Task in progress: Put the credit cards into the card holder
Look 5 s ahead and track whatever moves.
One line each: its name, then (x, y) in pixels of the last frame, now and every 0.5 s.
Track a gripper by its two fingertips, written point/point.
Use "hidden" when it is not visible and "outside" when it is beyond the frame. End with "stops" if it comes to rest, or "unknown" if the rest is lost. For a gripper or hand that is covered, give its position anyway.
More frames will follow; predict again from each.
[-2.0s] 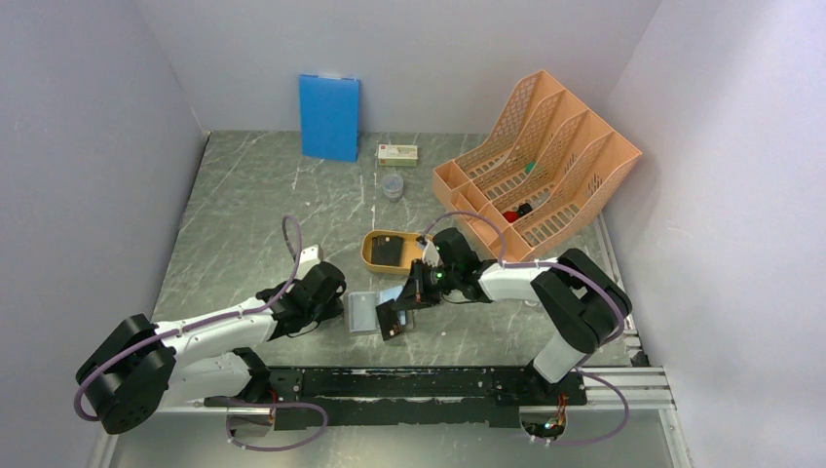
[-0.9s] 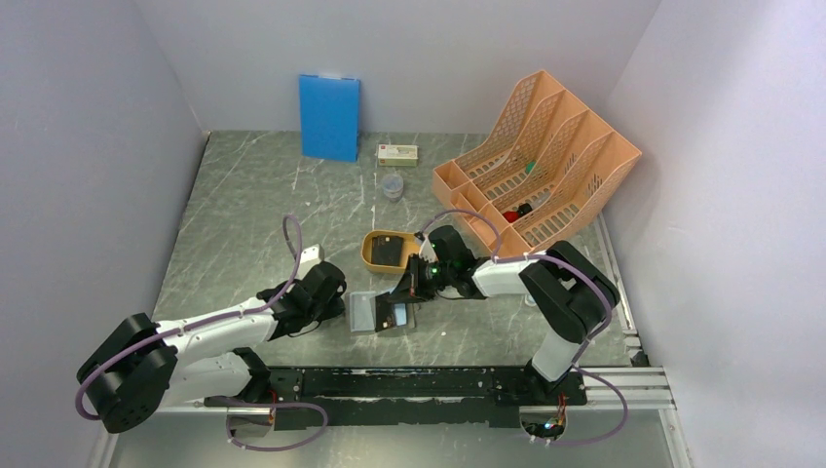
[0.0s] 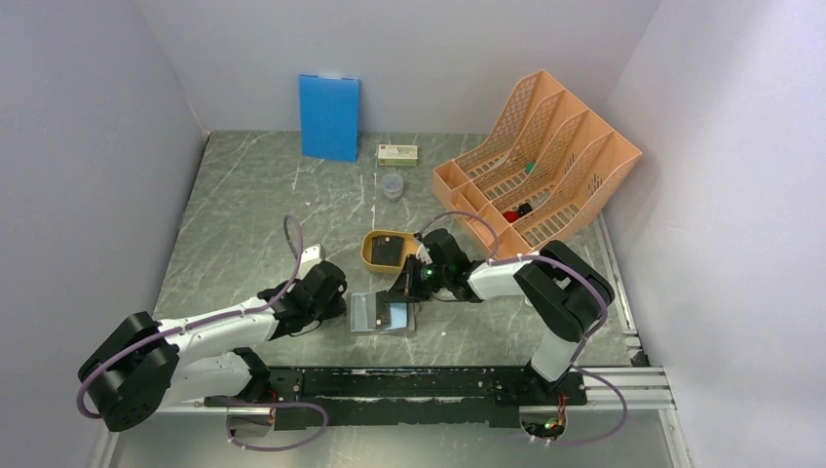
robot's right gripper: (385, 299)/(385, 299) (379, 302)/(380, 302) (380, 301)/(389, 304) (381, 322)/(386, 320) (390, 346)/(395, 344) (396, 330)/(402, 328) (385, 301)/(388, 300) (394, 301)/(395, 301) (391, 305)/(392, 305) (386, 309)/(387, 309) (388, 296)/(393, 295)

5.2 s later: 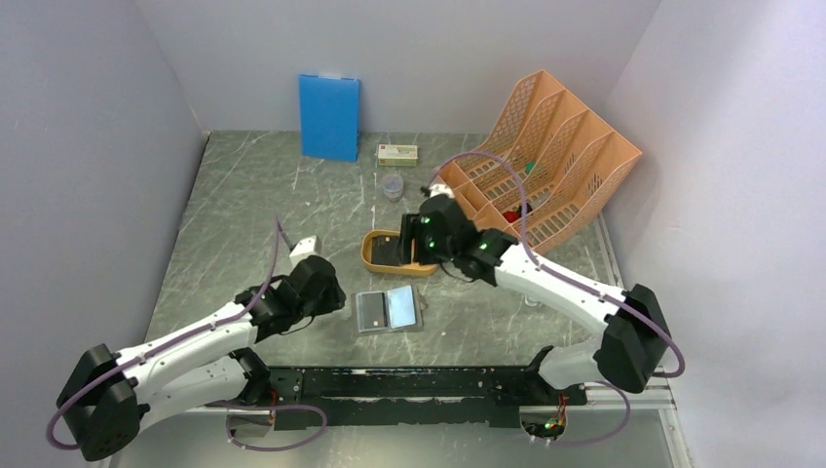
robot's right gripper: (396, 253)/(417, 251) (393, 242)/(415, 246) (391, 250)/(409, 254) (395, 248)/(403, 250) (402, 252)/(409, 254) (389, 243)/(405, 247) (392, 247)/(397, 248) (393, 243)/(396, 244) (394, 245)/(397, 246) (393, 247)/(397, 248) (387, 247)/(406, 251)

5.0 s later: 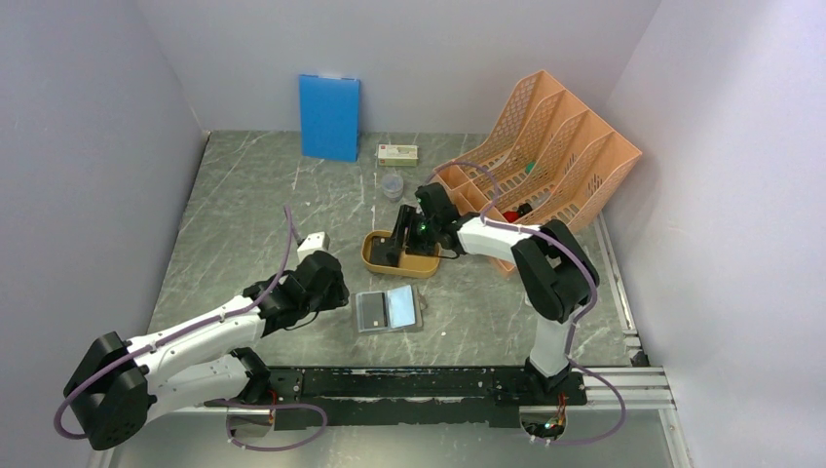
black credit card: (386, 251) (386, 251) (386, 251) (387, 251) (389, 251) (400, 255) (411, 260) stops
robot's left gripper: (332, 294)/(348, 291) (332, 294)/(348, 291) (332, 294)/(347, 292) (332, 296)/(347, 293) (332, 296)/(347, 294) (337, 283)/(352, 280) (334, 275)/(347, 271) (344, 263)/(357, 258) (350, 261)/(362, 256) stops
robot's right gripper: (387, 247)/(405, 251) (390, 251)/(398, 252) (393, 249)/(397, 250) (400, 248)/(403, 249) (397, 246)/(401, 248) (400, 247)/(409, 251) (412, 251)/(420, 253) (386, 243)/(395, 244) (400, 249)/(409, 250) (408, 248)/(417, 249) (396, 240)/(411, 242)

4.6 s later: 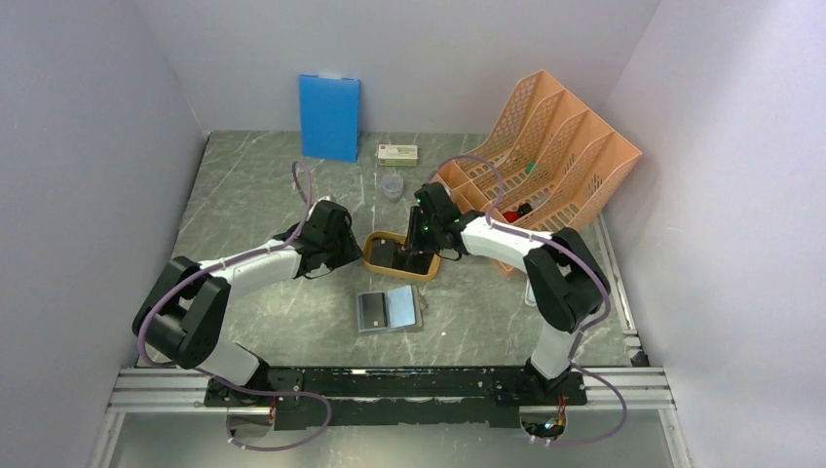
robot's right gripper: (406, 246)/(416, 247) (394, 241)/(410, 243) (388, 251)/(406, 251) (401, 249)/(406, 249) (407, 250)/(413, 250) (380, 244)/(396, 246) (383, 248)/(401, 250) (395, 247)/(399, 248) (394, 248)/(408, 252) (384, 247)/(400, 250) (396, 247)/(398, 248)

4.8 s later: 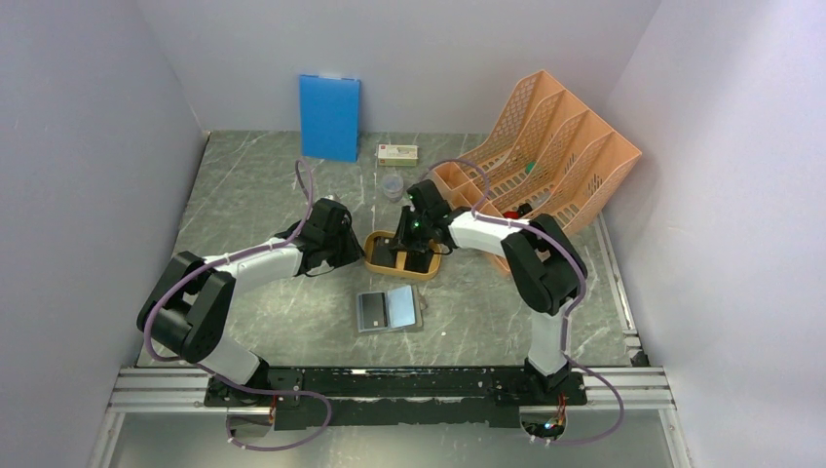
black credit card: (385, 252) (390, 254) (395, 254) (396, 250) (403, 249) (422, 285) (434, 304) (438, 309) (436, 316) (427, 327) (421, 328)
robot's left gripper: (356, 258)/(364, 255) (356, 258)/(364, 255) (357, 258)/(364, 255) (357, 258)/(364, 255) (354, 243)/(367, 238) (372, 286)/(389, 289) (392, 300)/(410, 306) (391, 305)/(405, 310) (396, 304)/(398, 304) stops
robot's right gripper: (393, 248)/(397, 248) (401, 249)/(403, 250) (403, 250)/(404, 251) (401, 243)/(401, 243) (413, 224)/(413, 224) (437, 280)/(437, 280) (441, 296)/(441, 296) (447, 295)/(447, 295) (440, 306)/(440, 306) (432, 316)/(432, 316) (427, 317)/(427, 317)

